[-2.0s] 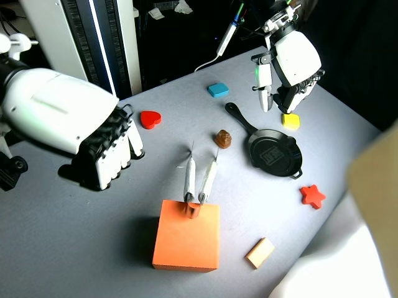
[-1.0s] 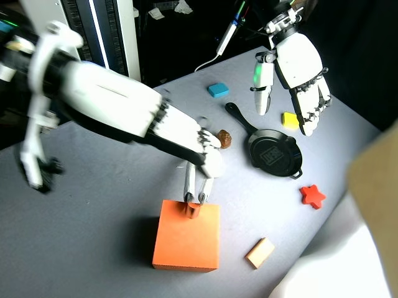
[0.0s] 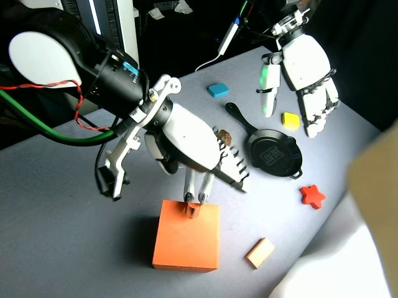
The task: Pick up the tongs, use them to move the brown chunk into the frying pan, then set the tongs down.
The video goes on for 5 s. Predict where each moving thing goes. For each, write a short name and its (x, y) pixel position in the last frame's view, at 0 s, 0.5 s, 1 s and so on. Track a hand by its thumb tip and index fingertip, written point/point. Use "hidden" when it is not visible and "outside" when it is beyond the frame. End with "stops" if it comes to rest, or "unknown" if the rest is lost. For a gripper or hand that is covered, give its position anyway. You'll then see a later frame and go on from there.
white-handled metal tongs: (200, 179) (200, 179) (201, 179) (200, 179) (200, 179) (197, 180) (191, 181) (188, 178) (189, 167) (190, 156) (190, 145)
orange box: (187, 236) (187, 236) (187, 236) (187, 236) (187, 236) (184, 238) (178, 242) (174, 243) (173, 242) stops
left robot hand: (172, 171)/(235, 169) (174, 173)/(233, 175) (179, 176)/(234, 179) (177, 180)/(229, 183) (179, 183)/(227, 183) (180, 186)/(219, 186) (178, 187)/(209, 188) (177, 183)/(205, 185) (182, 169)/(208, 177) (185, 156)/(210, 169) (186, 145)/(208, 160)
right robot hand: (267, 116)/(310, 137) (264, 117)/(307, 138) (265, 117)/(307, 138) (265, 117)/(308, 138) (267, 117)/(309, 137) (269, 117)/(311, 137) (270, 118)/(312, 137) (271, 118)/(313, 137) (272, 118)/(314, 137) (272, 119)/(315, 137) (276, 119)/(319, 136)

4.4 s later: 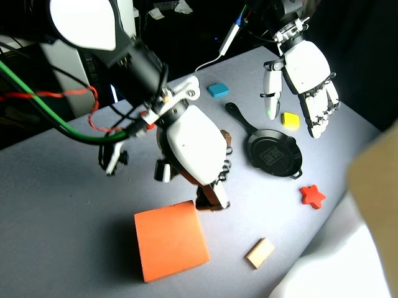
white-handled metal tongs: (190, 158) (190, 147) (191, 136) (194, 127) (199, 126) (200, 127) (198, 131) (196, 136) (197, 140) stops
left robot hand: (185, 158)/(210, 171) (186, 147)/(208, 162) (187, 136)/(206, 153) (189, 126)/(206, 146) (194, 125)/(211, 145) (195, 126)/(211, 146) (193, 129)/(209, 149) (191, 134)/(207, 154) (191, 137)/(208, 156) (192, 136)/(206, 153) (191, 137)/(204, 151)
right robot hand: (272, 119)/(315, 137) (275, 119)/(318, 136) (278, 119)/(322, 135) (281, 119)/(325, 135) (281, 119)/(325, 135) (279, 120)/(322, 137) (277, 120)/(320, 137) (275, 120)/(319, 138) (275, 120)/(320, 138) (275, 120)/(318, 138) (273, 119)/(315, 138)

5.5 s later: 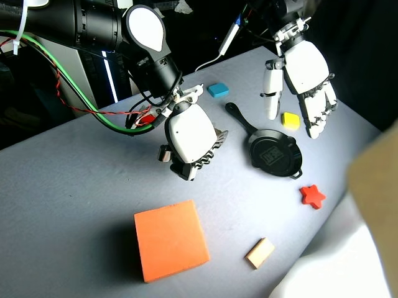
brown chunk: (215, 137) (216, 138) (217, 138) (216, 138) (216, 138) (216, 138) (218, 140) (222, 144) (224, 145) stops
robot's right hand: (178, 154) (181, 155) (178, 158) (177, 160) (177, 162) (176, 162) (177, 160) (183, 156) (188, 155) (184, 158) (182, 160)

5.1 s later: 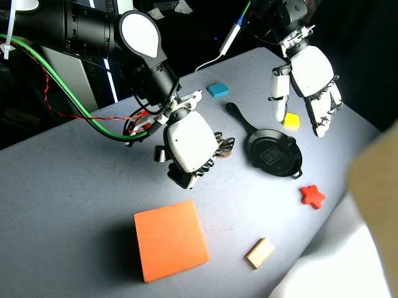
white-handled metal tongs: (195, 147) (200, 143) (202, 143) (225, 140) (242, 138) (240, 141) (237, 146) (239, 147) (231, 127) (188, 135) (182, 143)
brown chunk: (224, 148) (232, 151) (234, 152) (254, 146) (270, 141) (267, 144) (265, 156) (266, 160) stops
left robot hand: (192, 142)/(203, 155) (195, 139)/(203, 155) (197, 138)/(205, 153) (220, 135)/(228, 151) (238, 134)/(246, 149) (236, 136)/(245, 152) (235, 140)/(245, 160) (236, 140)/(250, 164) (226, 124)/(244, 145) (183, 129)/(206, 147) (175, 137)/(202, 151)
right robot hand: (279, 120)/(320, 137) (278, 120)/(319, 137) (281, 121)/(322, 137) (293, 120)/(332, 133) (302, 120)/(341, 130) (301, 120)/(341, 130) (299, 120)/(338, 130) (300, 120)/(338, 130) (296, 124)/(336, 137) (266, 127)/(306, 146) (254, 125)/(295, 146)

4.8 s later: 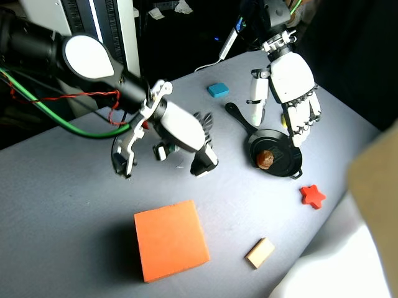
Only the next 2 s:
white-handled metal tongs: (184, 136) (178, 153) (175, 158) stops
left robot hand: (178, 130)/(204, 143) (172, 148)/(200, 163) (167, 147)/(206, 161) (142, 142)/(173, 153) (122, 147)/(146, 158)
right robot hand: (256, 125)/(297, 146) (252, 124)/(293, 147) (251, 124)/(293, 148) (252, 122)/(284, 144) (259, 116)/(277, 120)

